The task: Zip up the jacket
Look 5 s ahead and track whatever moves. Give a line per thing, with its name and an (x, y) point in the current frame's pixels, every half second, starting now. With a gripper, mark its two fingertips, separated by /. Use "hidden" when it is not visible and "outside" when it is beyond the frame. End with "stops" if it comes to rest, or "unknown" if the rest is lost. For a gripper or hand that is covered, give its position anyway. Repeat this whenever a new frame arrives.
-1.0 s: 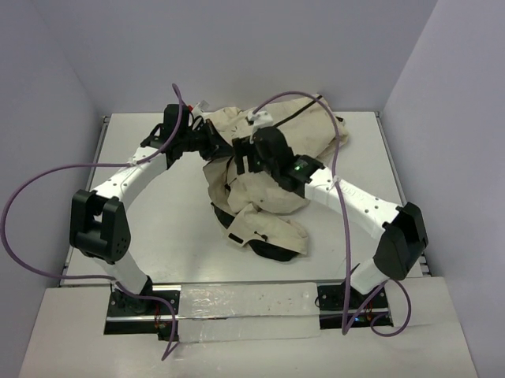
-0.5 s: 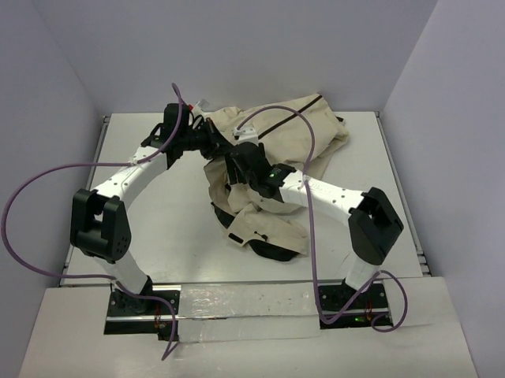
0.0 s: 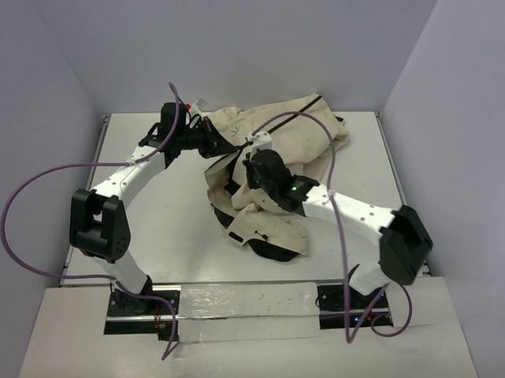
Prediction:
robot's left gripper: (236, 149)/(236, 149) (237, 154)/(237, 154) (231, 174)/(231, 174) (230, 166)/(230, 166) (229, 165)/(229, 165) (228, 166)/(228, 166) (228, 171)/(228, 171) (228, 176)/(228, 176) (229, 175)/(229, 175) (229, 174)/(229, 174) (225, 182)/(225, 182)
robot's right gripper: (248, 170)/(248, 170) (244, 182)/(250, 179) (262, 163)/(277, 165) (256, 146)/(268, 157) (247, 138)/(256, 150) (242, 138)/(245, 141) (256, 122)/(272, 132) (251, 144)/(273, 154) (242, 163)/(242, 163) (247, 143)/(247, 143) (276, 116)/(276, 116)

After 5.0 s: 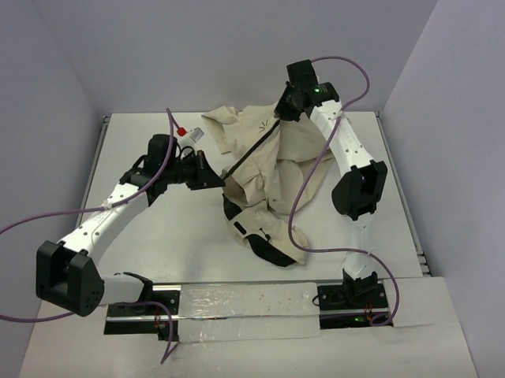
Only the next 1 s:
robot's left gripper: (224, 184)/(224, 184) (210, 183)/(210, 183) (171, 143)/(194, 135)
robot's right gripper: (277, 116)/(277, 116) (265, 108)/(287, 118) (312, 128)/(340, 137)

